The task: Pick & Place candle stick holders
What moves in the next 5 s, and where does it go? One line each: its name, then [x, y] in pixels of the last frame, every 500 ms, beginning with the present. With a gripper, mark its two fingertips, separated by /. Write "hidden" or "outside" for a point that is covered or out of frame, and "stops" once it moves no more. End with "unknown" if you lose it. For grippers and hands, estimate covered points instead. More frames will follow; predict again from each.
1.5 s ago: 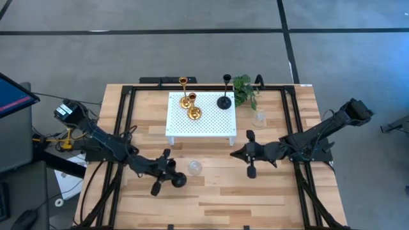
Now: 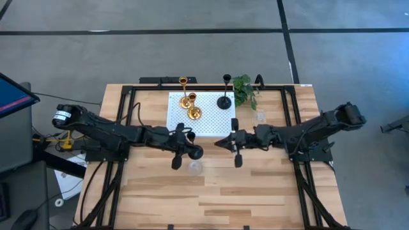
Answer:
short black candlestick holder: [194, 147] [194, 148] [194, 149] [194, 149] [195, 150] [195, 150] [197, 150] [207, 143] [215, 129] [221, 116] [222, 112]
robot's left gripper: [197, 149]/[197, 150] [197, 151]/[197, 152] [197, 151]/[197, 152] [197, 151]/[197, 152] [198, 152]/[198, 152] [198, 152]/[198, 152] [197, 150]/[197, 152] [187, 157]/[187, 159] [173, 167]/[173, 168] stops
robot's right gripper: [215, 144]/[215, 144] [203, 144]/[203, 141] [200, 148]/[200, 139] [197, 149]/[197, 140] [191, 151]/[191, 144] [191, 147]/[191, 146] [194, 146]/[194, 146] [203, 140]/[203, 140] [213, 126]/[213, 126] [220, 110]/[220, 110] [220, 105]/[220, 105]

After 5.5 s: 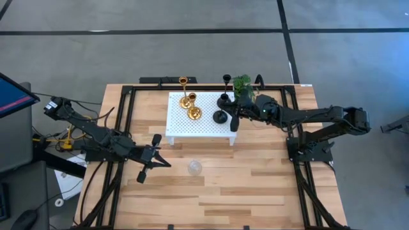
robot's right gripper: [220, 105]/[220, 105] [218, 112]/[219, 108] [229, 114]/[231, 107] [233, 120]/[233, 120] [223, 122]/[223, 122] [220, 119]/[220, 119] [222, 116]/[222, 116] [224, 113]/[224, 113] [223, 114]/[223, 114] [221, 115]/[221, 115] [219, 114]/[219, 114]

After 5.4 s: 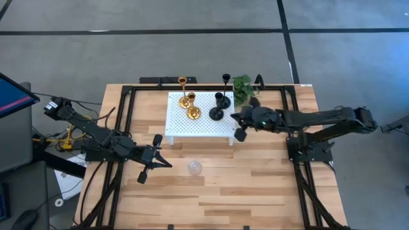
robot's right gripper: [230, 115]/[230, 115] [249, 125]/[249, 125] [256, 130]/[256, 130] [256, 131]/[258, 130] [253, 123]/[262, 119] [253, 116]/[257, 115] [247, 130]/[248, 128] [246, 134]/[250, 130] [246, 122]/[254, 117] [247, 115]/[255, 111] [248, 113]/[256, 109]

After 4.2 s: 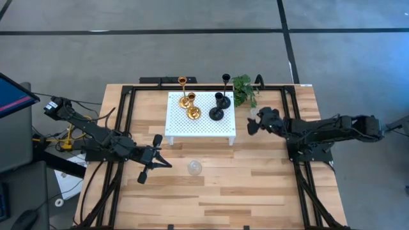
clear glass candle holder: [254, 116] [253, 115] [253, 115] [251, 116] [249, 117] [250, 125] [247, 133] [234, 130] [221, 128] [213, 124] [212, 124]
robot's right gripper: [247, 119]/[255, 114] [247, 114]/[256, 110] [247, 113]/[256, 109] [244, 114]/[252, 110] [244, 114]/[247, 113] [245, 124]/[248, 122] [244, 133]/[247, 130] [239, 129]/[242, 125] [217, 125]/[220, 121] [207, 122]/[209, 118] [206, 122]/[208, 118]

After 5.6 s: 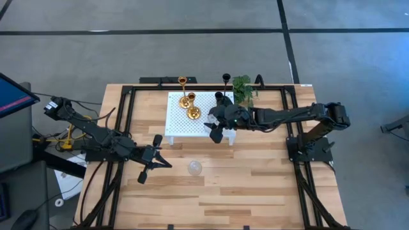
robot's left gripper: [172, 166]/[171, 167] [172, 166]/[171, 167] [172, 166]/[171, 167] [172, 166]/[171, 167] [171, 166]/[171, 167] [176, 166]/[176, 166] [179, 174]/[179, 174] [180, 173]/[180, 173] [180, 173]/[180, 173] [175, 168]/[175, 168] [177, 164]/[177, 164]
robot's right gripper: [205, 124]/[208, 116] [205, 122]/[209, 114] [206, 121]/[210, 112] [209, 119]/[213, 110] [216, 130]/[217, 121] [230, 146]/[230, 142] [242, 142]/[242, 142] [244, 152]/[244, 151] [247, 148]/[247, 148] [248, 132]/[248, 132] [247, 128]/[247, 128]

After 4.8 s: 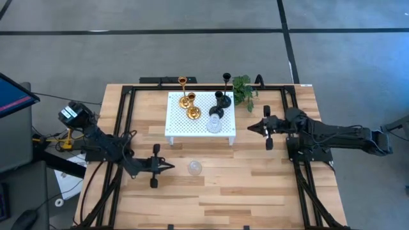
robot's left gripper: [174, 167]/[174, 167] [180, 160]/[180, 160] [180, 156]/[180, 158] [182, 158]/[181, 166] [193, 162]/[192, 173] [198, 161]/[197, 174] [200, 160]/[198, 175] [200, 158]/[198, 173] [200, 159]/[199, 172] [203, 161]/[202, 173] [203, 164]/[203, 170]

